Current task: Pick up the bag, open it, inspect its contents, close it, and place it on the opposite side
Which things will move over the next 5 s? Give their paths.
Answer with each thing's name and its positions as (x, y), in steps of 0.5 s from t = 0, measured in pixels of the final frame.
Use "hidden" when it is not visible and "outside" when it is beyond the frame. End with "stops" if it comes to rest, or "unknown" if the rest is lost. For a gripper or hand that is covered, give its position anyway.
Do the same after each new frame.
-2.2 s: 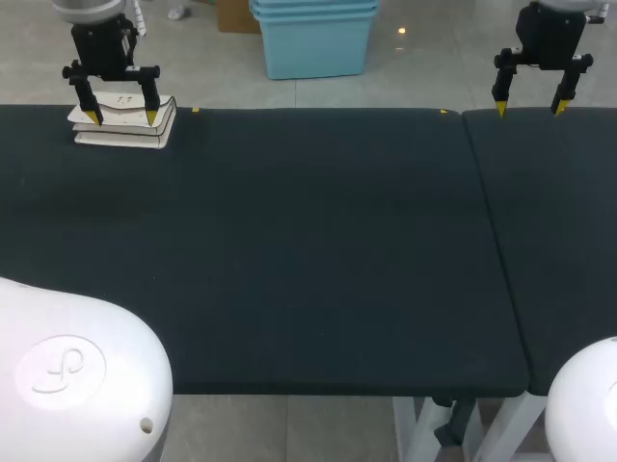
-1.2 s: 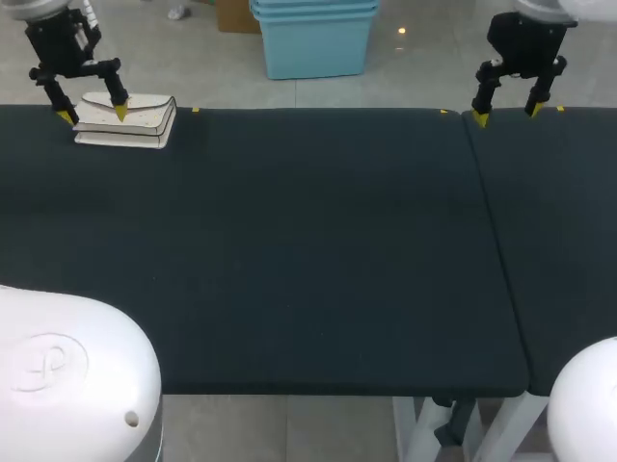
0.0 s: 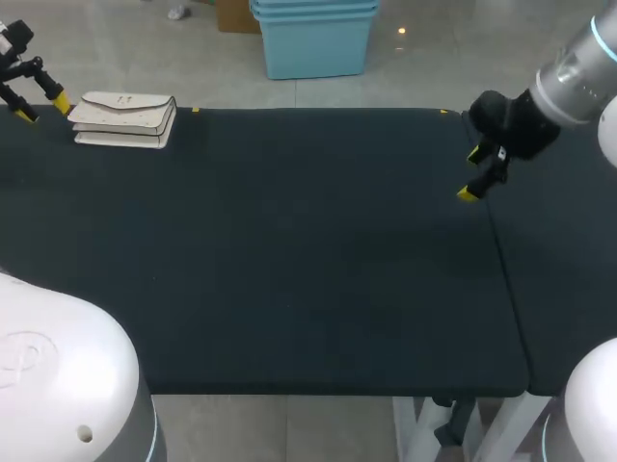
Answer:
white handbag: (123, 120) (123, 120) (123, 120) (123, 120) (123, 120) (123, 120) (127, 125) (132, 131) (137, 136) stops
robot's left gripper: (46, 109) (48, 102) (51, 97) (55, 102) (64, 102) (74, 108) (77, 117) (83, 132) (80, 132) (80, 124) (91, 130)
robot's right gripper: (471, 175) (448, 192) (437, 194) stops

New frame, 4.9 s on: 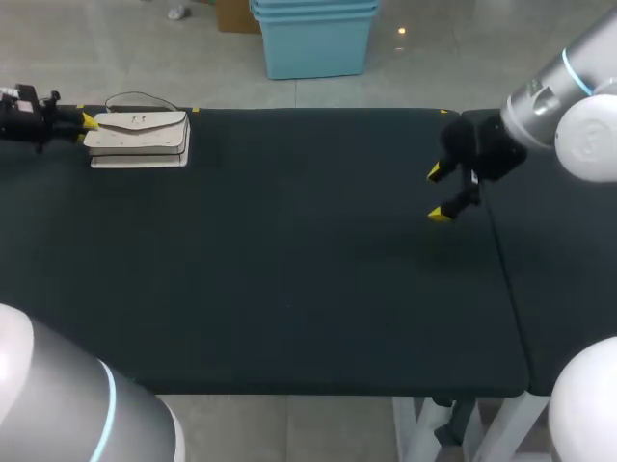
white handbag: (138, 138) (143, 151) (150, 169) (150, 169) (153, 171) (163, 180) (173, 188) (179, 193) (179, 193) (180, 195) (181, 202)
robot's left gripper: (90, 129) (96, 143) (102, 157) (93, 150) (106, 160) (129, 175) (122, 170) (125, 170) (129, 172) (132, 176) (134, 180)

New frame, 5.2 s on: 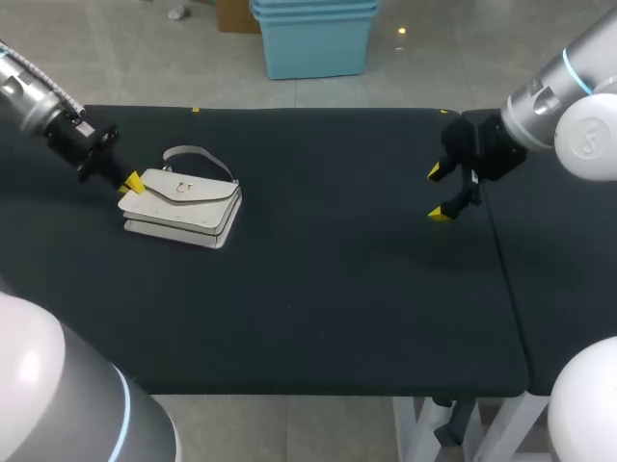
white handbag: (181, 205) (191, 211) (200, 217) (214, 222) (227, 223) (232, 222) (252, 223) (277, 222) (298, 218) (315, 218) (329, 216)
robot's left gripper: (135, 188) (143, 195) (147, 194) (176, 199) (178, 193) (183, 197) (204, 196) (231, 203) (251, 205) (266, 202) (285, 198)

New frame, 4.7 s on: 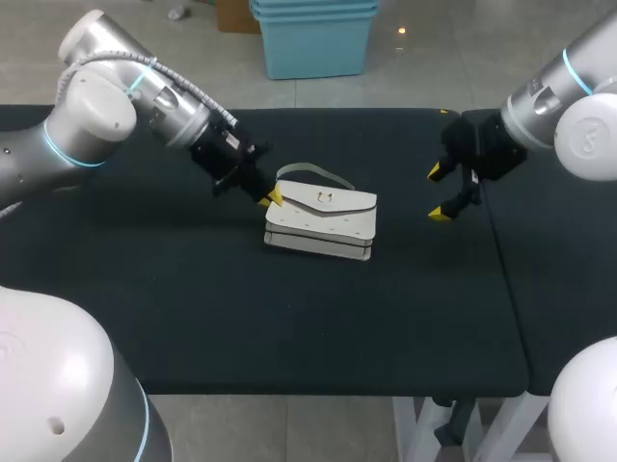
white handbag: (321, 218) (335, 215) stops
robot's left gripper: (275, 199) (290, 199) (291, 200) (269, 193) (249, 172) (238, 152) (236, 150) (242, 139) (246, 138) (260, 155) (266, 162)
robot's right gripper: (437, 193) (437, 193) (437, 193) (435, 186) (416, 173) (397, 178) (393, 186) (388, 194) (375, 210) (367, 214) (376, 221)

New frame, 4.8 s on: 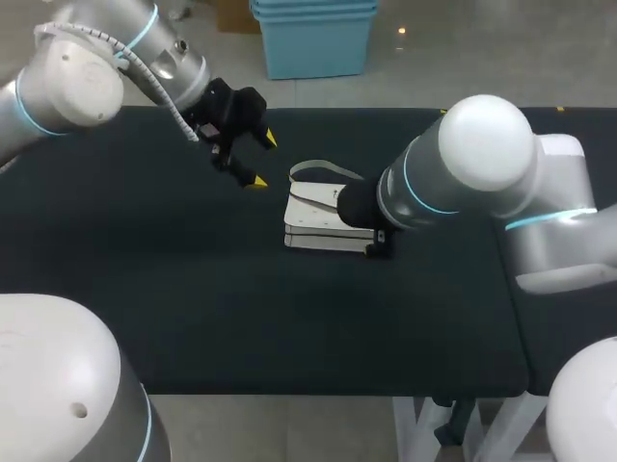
robot's left gripper: (265, 161) (269, 167) (278, 173) (287, 179) (289, 179) (294, 184) (300, 191) (306, 197) (313, 196) (311, 178) (308, 164)

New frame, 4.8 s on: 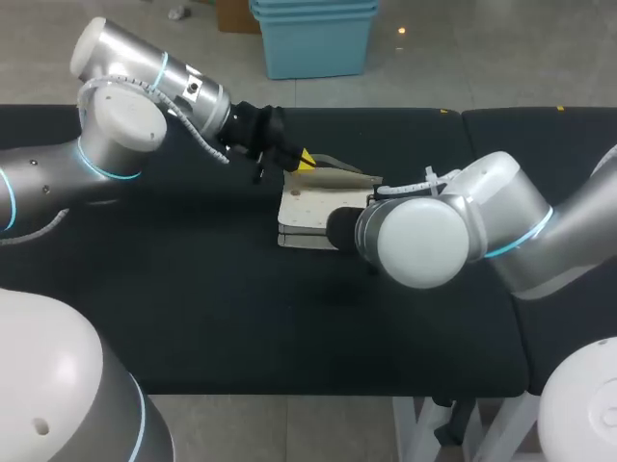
white handbag: (330, 209) (330, 211) (330, 212) (330, 212) (330, 209) (331, 206) (329, 202) (328, 199) (329, 196) (329, 191) (333, 182)
robot's left gripper: (308, 164) (309, 170) (314, 180) (324, 176) (326, 171) (325, 169) (323, 161) (323, 161) (326, 151) (323, 145) (326, 135)
robot's right gripper: (369, 225) (369, 225) (369, 225) (369, 225) (369, 225) (369, 225) (368, 222) (374, 210) (377, 186) (376, 178) (380, 157)

